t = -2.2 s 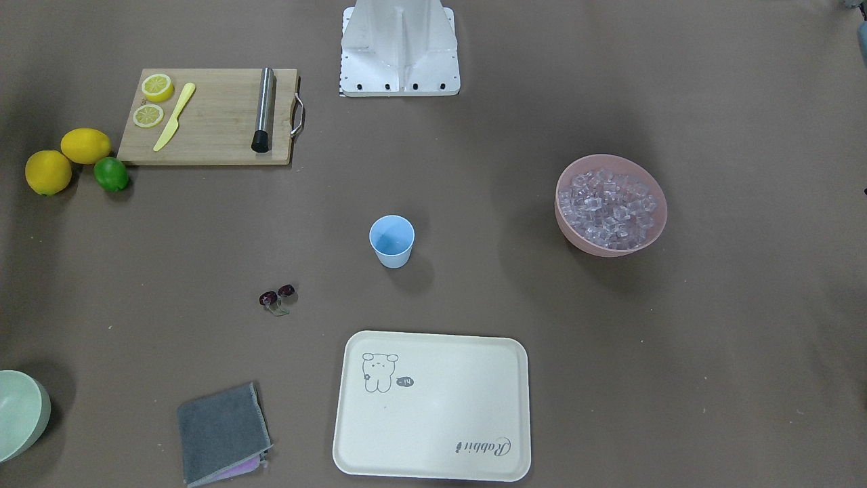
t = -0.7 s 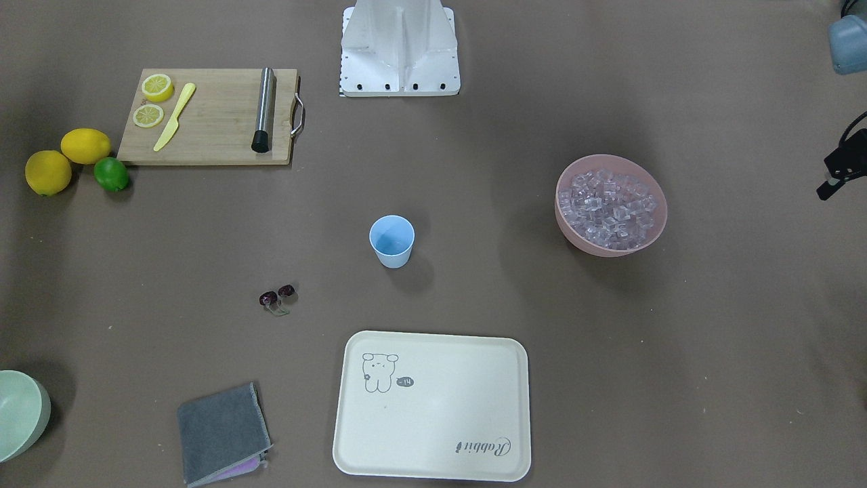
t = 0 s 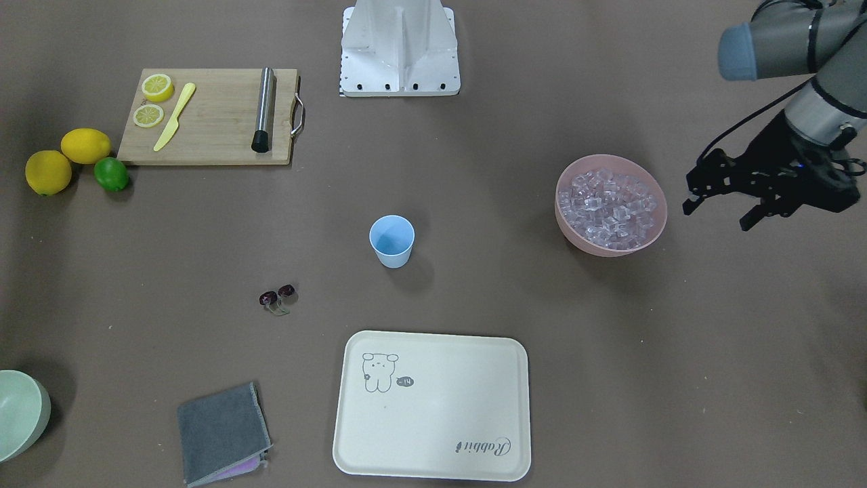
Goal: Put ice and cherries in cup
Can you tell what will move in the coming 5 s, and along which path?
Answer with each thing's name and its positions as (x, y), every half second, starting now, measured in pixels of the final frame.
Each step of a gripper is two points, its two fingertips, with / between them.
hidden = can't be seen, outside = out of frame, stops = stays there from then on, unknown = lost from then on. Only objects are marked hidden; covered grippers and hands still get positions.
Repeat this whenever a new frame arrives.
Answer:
robot's left gripper: (756, 229)/(701, 213) (687, 220)/(636, 210) (652, 215)/(603, 207) (639, 212)/(592, 205) (636, 218)/(589, 211) (629, 220)/(588, 214) (620, 220)/(591, 216) (613, 220)/(595, 217) (622, 219)/(588, 214) (626, 215)/(581, 208) (622, 213)/(578, 206)

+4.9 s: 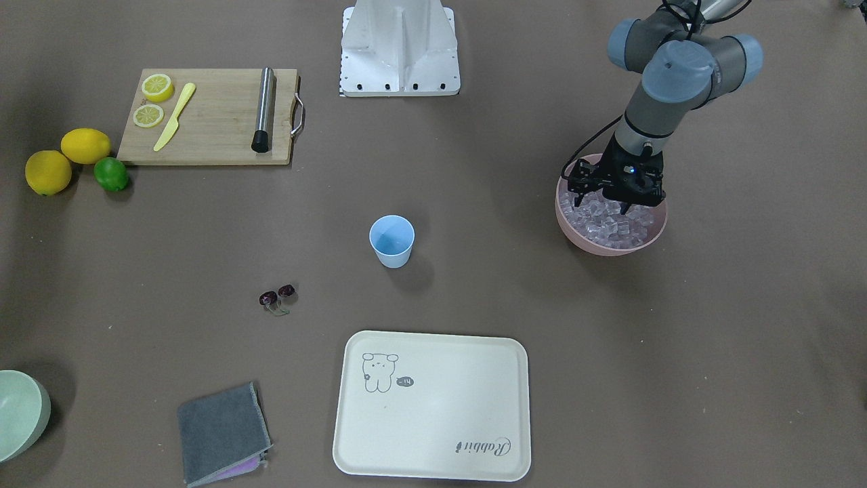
clear ice cube: (597, 207) (598, 207) (599, 207) (576, 214) (549, 222) (519, 230) (472, 238) (424, 246) (392, 250) stops
robot's left gripper: (622, 213)/(578, 206) (617, 215)/(582, 209) (611, 215)/(584, 210) (605, 213)/(592, 211) (602, 205)/(590, 202) (540, 232)/(525, 229) (412, 277)/(397, 274) (389, 271)/(375, 268) (398, 258)/(384, 255) (391, 250)/(378, 246) (393, 251)/(379, 248)

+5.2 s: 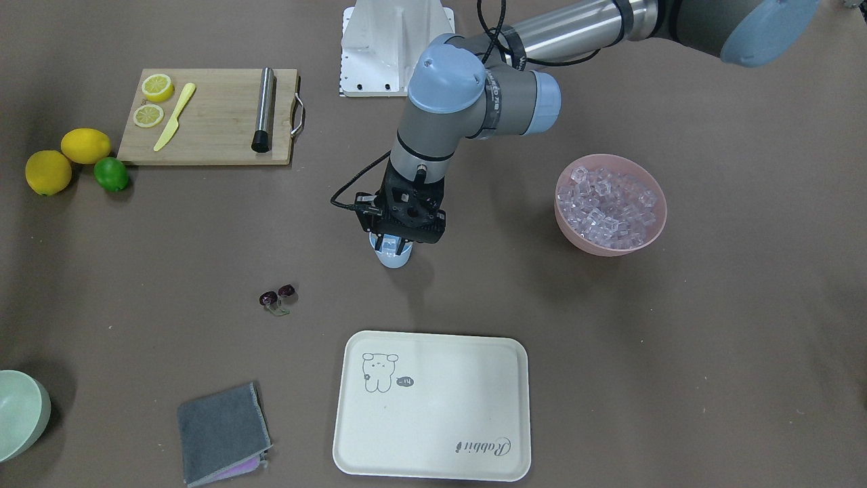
clear ice cube: (607, 226) (607, 226) (607, 226) (607, 226) (606, 227) (602, 227) (601, 224) (602, 217) (604, 210) (562, 208) (481, 212)
robot's left gripper: (395, 253)/(380, 249) (423, 253)/(373, 242) (571, 251)/(520, 240) (648, 233)/(599, 224) (644, 238)/(597, 231) (625, 237)/(579, 229) (618, 237)/(575, 229) (609, 233)/(587, 229) (613, 219)/(590, 215) (582, 224)/(556, 219) (459, 236)/(431, 231)

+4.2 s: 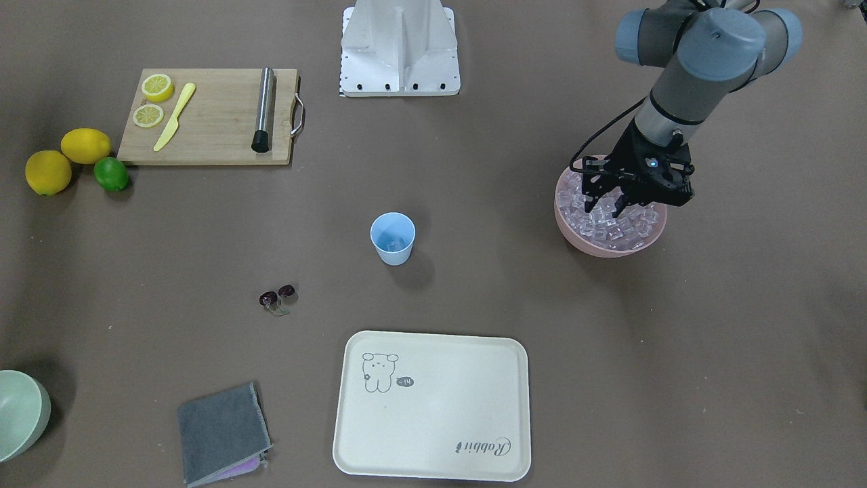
clear ice cube: (604, 206) (523, 210) (442, 214) (384, 218) (391, 224) (396, 230) (398, 238) stops
robot's left gripper: (609, 217)/(585, 212) (537, 235)/(509, 229) (405, 224)/(378, 220) (397, 227)/(372, 222) (411, 237)/(387, 232) (410, 235)/(386, 230) (423, 234)/(374, 222) (535, 256)/(479, 242) (649, 262)/(590, 248) (674, 262)/(613, 249) (667, 263)/(606, 249)
robot's right gripper: outside outside outside outside outside outside outside (60, 212)/outside (260, 227)/(204, 233) (299, 275)/(248, 279) (309, 285)/(261, 290)

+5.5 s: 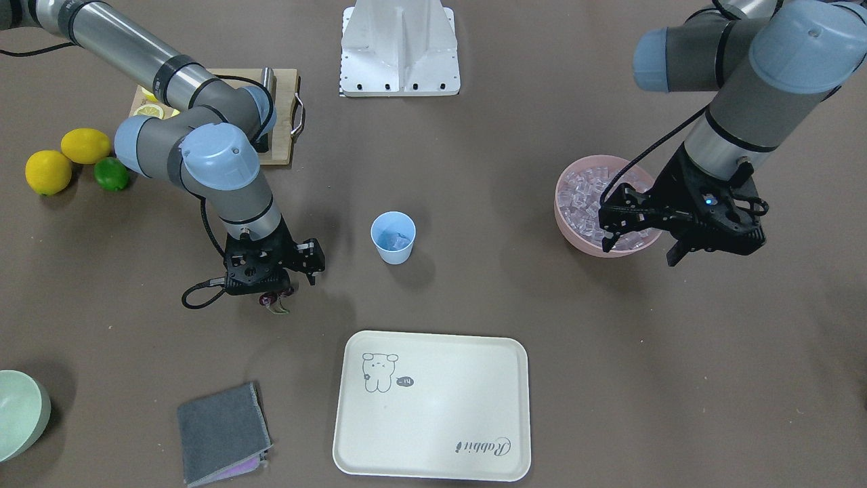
pair of dark cherries: (278, 298) (276, 298) (278, 299) (279, 299) (289, 294) (337, 263) (375, 240) (385, 238) (394, 237) stops
robot's left gripper: (668, 263)/(608, 249) (666, 263)/(605, 249) (661, 261)/(601, 247) (661, 261)/(601, 247) (662, 263)/(602, 249) (662, 263)/(602, 249) (663, 262)/(603, 249) (663, 263)/(603, 249) (663, 263)/(603, 249) (666, 263)/(606, 249) (771, 281)/(703, 269)
robot's right gripper: (312, 283)/(265, 289) (303, 286)/(273, 290) (302, 288)/(274, 291) (296, 289)/(286, 290) (295, 288)/(290, 289) (331, 261)/(325, 262) (397, 223)/(392, 224) (407, 219)/(402, 220) (407, 217)/(396, 219) (404, 220)/(362, 225) (248, 280)/(183, 292)

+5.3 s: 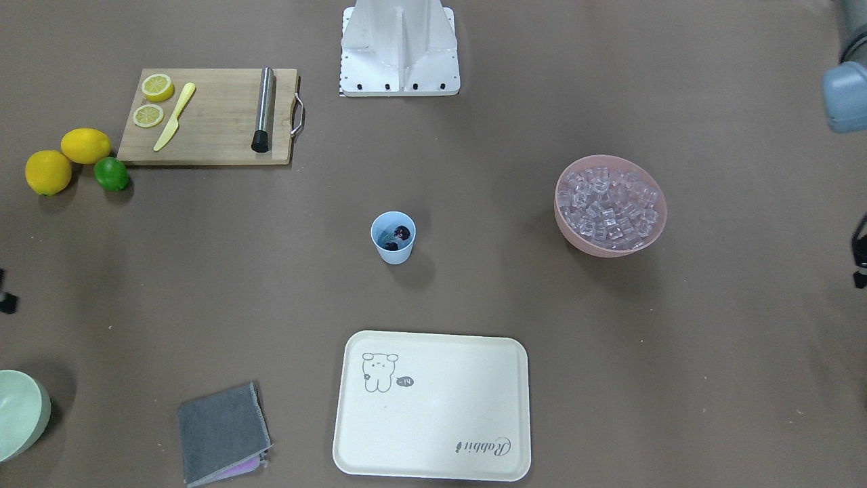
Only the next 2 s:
robot's left gripper: outside/(838, 282) outside outside outside outside
robot's right gripper: (17, 309)/outside outside outside stops

